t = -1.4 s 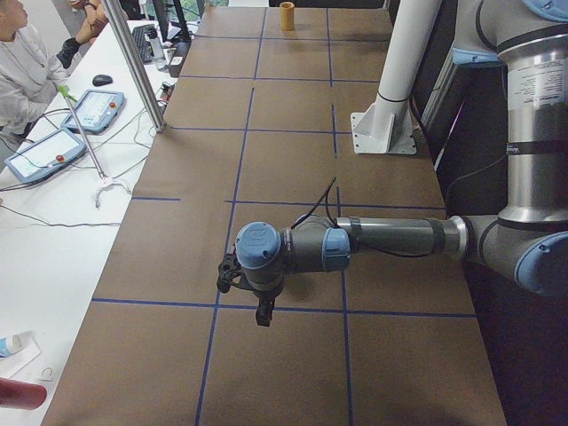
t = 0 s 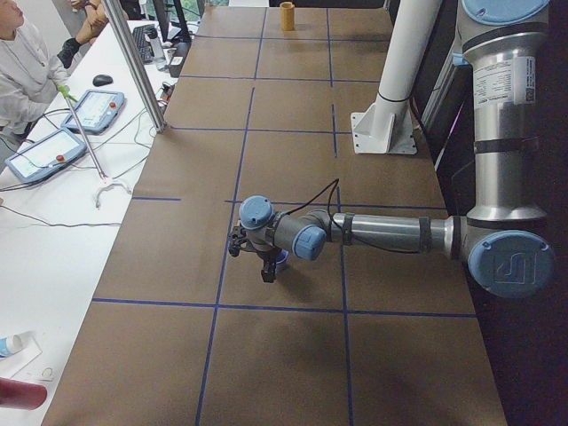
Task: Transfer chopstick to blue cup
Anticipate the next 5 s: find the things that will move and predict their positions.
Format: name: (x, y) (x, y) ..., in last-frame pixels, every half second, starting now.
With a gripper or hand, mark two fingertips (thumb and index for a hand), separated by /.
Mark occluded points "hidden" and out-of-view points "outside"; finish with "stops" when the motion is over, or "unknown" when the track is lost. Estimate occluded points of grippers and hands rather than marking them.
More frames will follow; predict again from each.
blue cup: (280, 261) (276, 228) (271, 195) (274, 161) (287, 125) (290, 119) stops
robot's left gripper: (273, 278)/(277, 252) (273, 272)/(276, 254) (263, 221)/(263, 220) (280, 141)/(280, 140) (291, 121)/(291, 120) (293, 124)/(293, 123) (294, 121)/(293, 113) (294, 121)/(292, 103) stops

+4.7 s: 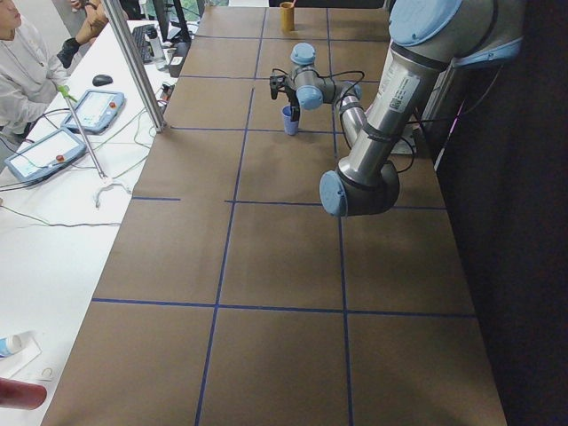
robot's left gripper: (293, 121)/(291, 103) (293, 122)/(291, 104) (293, 123)/(291, 105) (293, 123)/(291, 105) (290, 122)/(288, 102) (284, 123)/(281, 103) (281, 123)/(278, 103) stops
robot's right gripper: outside (297, 1)/outside outside outside outside outside (302, 26)/(303, 25) (303, 57)/(304, 57) (301, 66)/(302, 66) (298, 77)/(299, 77) (293, 81)/(299, 78)

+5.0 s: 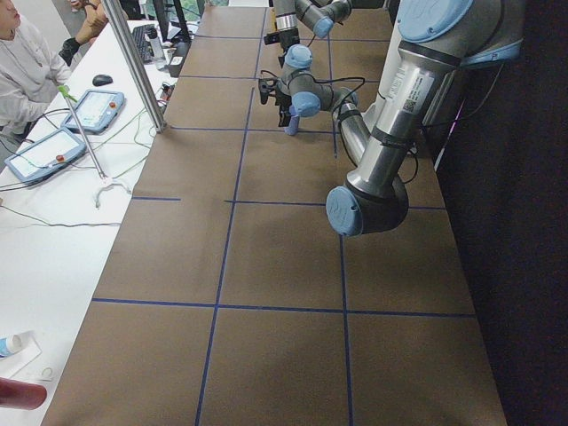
hand on the left: outside outside outside outside outside outside outside (4, 37)/(11, 31) (22, 50)/(28, 48) (45, 68)/(51, 71) (62, 81)/(68, 89)
robot's left gripper: (281, 126)/(277, 106) (283, 139)/(280, 119) (281, 172)/(281, 153) (266, 213)/(272, 191) (245, 274)/(258, 248) (245, 294)/(258, 265) (245, 294)/(256, 264) (247, 294)/(258, 264) (250, 301)/(255, 270) stops
robot's right gripper: (292, 80)/(299, 78) (279, 59)/(292, 56) (276, 41)/(284, 37) (284, 13)/(285, 7) (291, 4)/outside (292, 5)/outside (293, 5)/outside (293, 6)/outside (291, 6)/outside stops

